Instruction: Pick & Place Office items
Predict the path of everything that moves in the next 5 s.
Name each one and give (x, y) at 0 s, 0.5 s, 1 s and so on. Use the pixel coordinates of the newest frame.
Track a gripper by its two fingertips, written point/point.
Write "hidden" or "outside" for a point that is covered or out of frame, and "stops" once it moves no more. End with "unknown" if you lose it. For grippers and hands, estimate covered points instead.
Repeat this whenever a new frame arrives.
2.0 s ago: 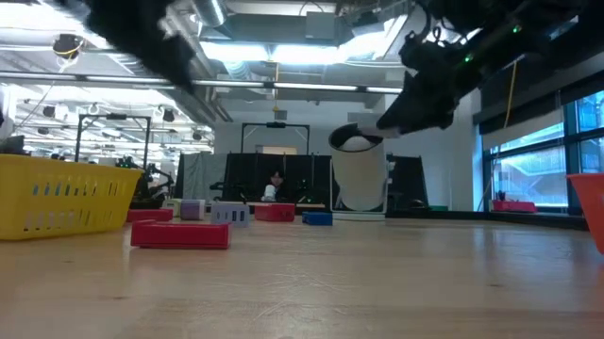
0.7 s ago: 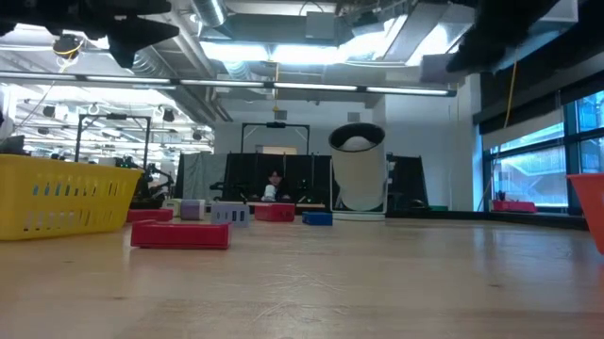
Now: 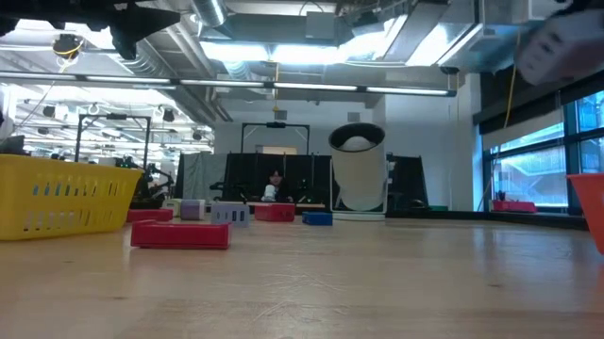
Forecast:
robot's left gripper: (181, 18)/outside (182, 22)/outside (188, 39)/(180, 18) (189, 46)/(181, 26) (189, 46)/(180, 26) (187, 51)/(177, 31) (186, 52)/(177, 30) (185, 51)/(175, 28) (185, 51)/(175, 29) (186, 51)/(175, 29) (185, 46)/(173, 22)
robot's right gripper: outside/(566, 75) outside outside outside outside outside outside outside outside outside (530, 104)/(515, 124)

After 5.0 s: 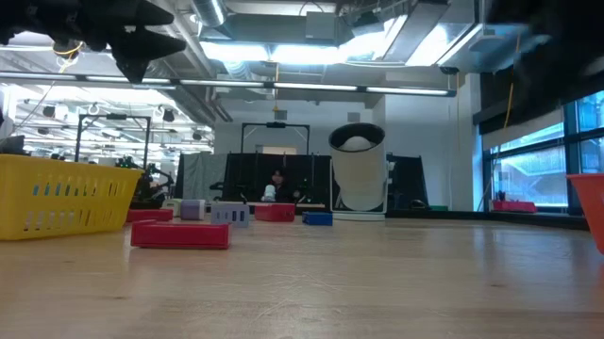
robot's left gripper: (185, 46)/(173, 22) (185, 33)/(171, 7) (183, 34)/(167, 7) (188, 78)/(171, 53) (189, 129)/(169, 112) (186, 144)/(161, 121) (168, 194)/(143, 178) (178, 197)/(154, 179) (185, 225)/(154, 220) (180, 221)/(148, 209) (185, 237)/(159, 235)
robot's right gripper: (530, 104)/(515, 124) (441, 80)/(452, 85) (464, 82)/(470, 93) (450, 66)/(447, 80) (449, 82)/(443, 97) stops

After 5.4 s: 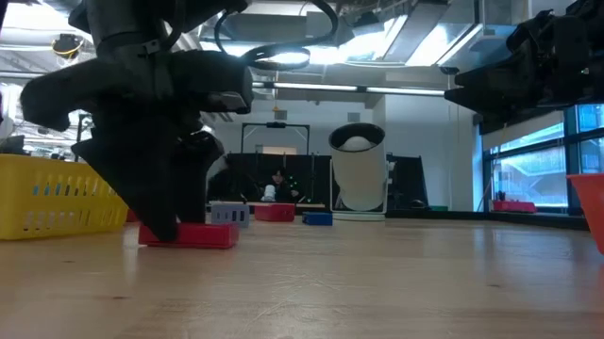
flat red box: (188, 234) (192, 234) (209, 207) (210, 158) (195, 98) (158, 87) (104, 108) (50, 129) (37, 165) (39, 184) (41, 187)
robot's left gripper: (196, 233)/(168, 238) (188, 235)/(169, 239) (190, 225)/(171, 227) (223, 166)/(208, 164) (178, 115)/(162, 111) (186, 44)/(179, 34) (111, 111)/(101, 104) (43, 139)/(25, 130) (21, 162)/outside (15, 183)/outside (20, 185)/outside

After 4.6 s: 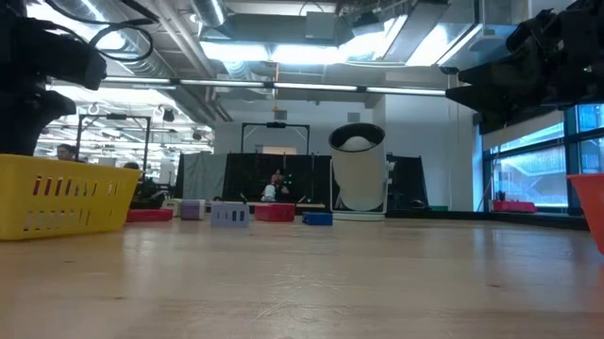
small purple and white block: (192, 210) (192, 210) (192, 210) (192, 210) (192, 210) (192, 210) (192, 210) (192, 210) (193, 210) (197, 207) (214, 181)
robot's left gripper: (17, 183)/outside (20, 184)/outside (67, 148)/(36, 135) (148, 143)/(156, 144) (170, 168)/(163, 174) (183, 188)/(174, 198) (190, 193)/(181, 198) (191, 207)/(183, 211) (190, 215)/(182, 219) (189, 218)/(183, 219) (206, 191)/(201, 184)
robot's right gripper: (456, 77)/(445, 94) (456, 77)/(445, 94) (456, 77)/(445, 94) (457, 78)/(445, 93) (461, 74)/(447, 89) (461, 75)/(447, 90) (461, 75)/(447, 89) (468, 49)/(449, 66) (468, 49)/(449, 66) (468, 49)/(449, 66) (450, 64)/(441, 78)

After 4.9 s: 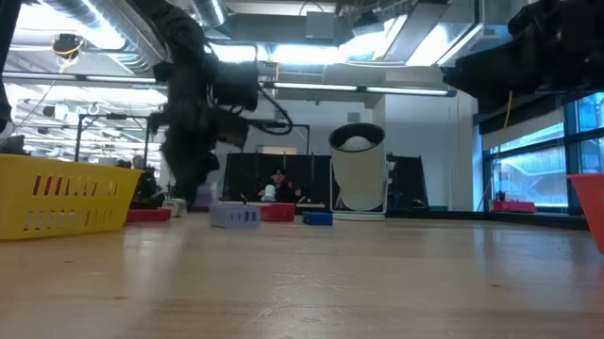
small purple and white block: (205, 195) (240, 124) (254, 70) (257, 46) (261, 34) (265, 22) (265, 6) (267, 2) (267, 1) (267, 1) hidden
robot's left gripper: (195, 206)/(190, 202) (234, 144)/(229, 130) (249, 69)/(239, 44) (252, 56)/(240, 31) (255, 50)/(242, 25) (262, 34)/(250, 8) (261, 12)/outside (264, 5)/outside (262, 1)/outside (268, 11)/outside (271, 16)/outside
robot's right gripper: (454, 64)/(442, 78) (432, 49)/(425, 59) (374, 51)/(371, 48) (303, 31)/(300, 35) (292, 7)/(285, 19) (280, 4)/(275, 17) outside/(272, 6) outside/(264, 5) outside outside outside

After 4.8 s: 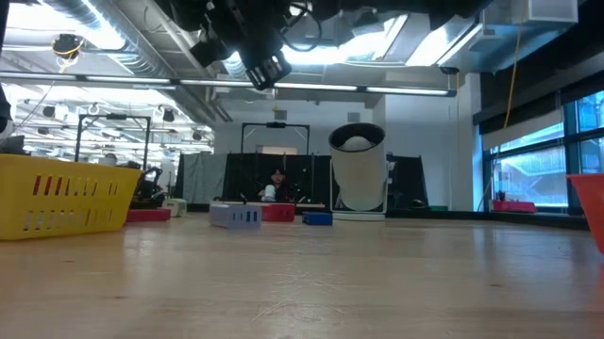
small purple and white block: hidden hidden hidden (508, 9) (543, 18) hidden hidden hidden hidden hidden hidden
robot's left gripper: (268, 12)/outside (269, 8)/outside outside outside outside outside outside outside outside (196, 6)/outside (195, 2)/outside
robot's right gripper: outside outside outside outside/(490, 16) (554, 6)/(534, 33) outside outside outside outside outside outside

